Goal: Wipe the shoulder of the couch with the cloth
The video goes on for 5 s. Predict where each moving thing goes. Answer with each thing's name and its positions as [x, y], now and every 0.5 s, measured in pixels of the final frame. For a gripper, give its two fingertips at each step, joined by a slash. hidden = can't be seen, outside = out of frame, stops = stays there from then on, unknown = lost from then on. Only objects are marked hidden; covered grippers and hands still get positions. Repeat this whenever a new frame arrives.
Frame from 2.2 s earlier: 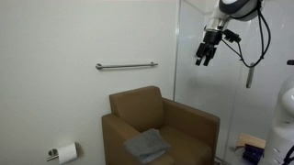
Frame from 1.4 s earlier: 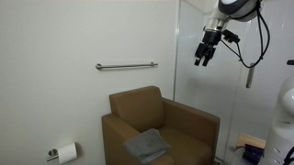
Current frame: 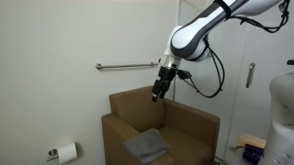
grey cloth: [147, 145] [147, 145] [147, 145] [147, 145] [147, 145] [143, 150] [141, 153] [141, 152] [142, 151] [142, 150] [148, 138]
gripper: [161, 99]/[154, 101] [149, 104]/[141, 109] [141, 116]/[133, 122] [148, 133]/[140, 140] [152, 136]/[144, 144] [147, 145]/[139, 153] [144, 152]/[139, 158] [145, 154]/[142, 156] [145, 154]/[143, 155] [145, 153]/[143, 154] [146, 141]/[145, 142]

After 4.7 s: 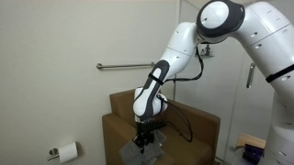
grey cloth: [142, 149] [153, 128] [149, 124] [144, 121] [130, 112] [126, 120] [136, 142] [149, 151] [147, 154] [133, 145] [122, 134]
gripper: [144, 152]/[143, 153] [155, 128]/[154, 128] [157, 127]/[156, 127] [141, 118]/[141, 118] [132, 102]/[132, 102] [128, 109]/[127, 109] [140, 136]/[139, 136] [156, 144]/[155, 144] [159, 161]/[159, 161] [140, 144]/[139, 144] [129, 132]/[129, 133]

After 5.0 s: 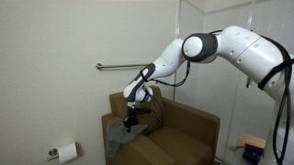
grey cloth: [122, 134] [119, 124] [118, 114] [133, 125] [149, 145] [152, 156] [143, 154] [130, 143] [122, 132] [119, 117] [120, 105]
gripper: [129, 132]/[129, 133] [125, 116]/[124, 116] [123, 104]/[123, 104] [139, 112]/[138, 112] [162, 136]/[161, 136] [165, 155]/[165, 155] [153, 160]/[153, 160] [134, 143]/[134, 143] [129, 130]/[128, 130] [125, 111]/[125, 111] [124, 95]/[123, 95]

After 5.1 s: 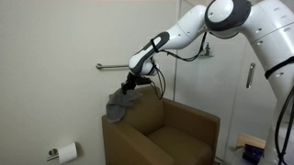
grey cloth: [120, 104] [131, 112] [152, 133] [161, 150] [158, 156] [149, 153] [135, 142] [127, 131] [120, 123] [118, 115] [123, 115]
gripper: [125, 94]/[124, 94] [135, 101]/[135, 101] [154, 119]/[154, 119] [166, 141]/[166, 141] [166, 156]/[166, 157] [155, 158]/[155, 159] [139, 139]/[139, 140] [132, 129]/[131, 129] [125, 119]/[124, 119] [120, 103]/[120, 103] [126, 101]/[125, 101]

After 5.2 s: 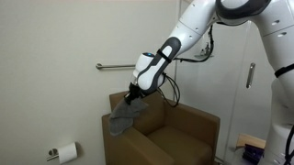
grey cloth: [125, 115] [141, 130] [158, 146] [158, 158] [149, 154] [136, 142] [127, 131] [119, 122] [117, 108] [121, 110] [136, 130]
gripper: [129, 104]/[128, 104] [148, 118]/[148, 118] [165, 136]/[164, 136] [167, 162]/[167, 162] [159, 163]/[159, 163] [141, 143]/[140, 143] [132, 131]/[132, 131] [124, 118]/[124, 118] [119, 96]/[119, 96] [125, 94]/[124, 94] [142, 121]/[141, 121]

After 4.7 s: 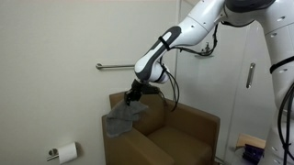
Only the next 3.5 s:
grey cloth: [124, 117] [144, 140] [148, 145] stops
gripper: [128, 105]/[127, 105] [151, 132]/[151, 132] [158, 143]/[158, 144] [165, 147]/[165, 147] [165, 144]/[160, 147] [162, 130]/[153, 135] [158, 119]/[150, 124] [163, 111]/[154, 115]

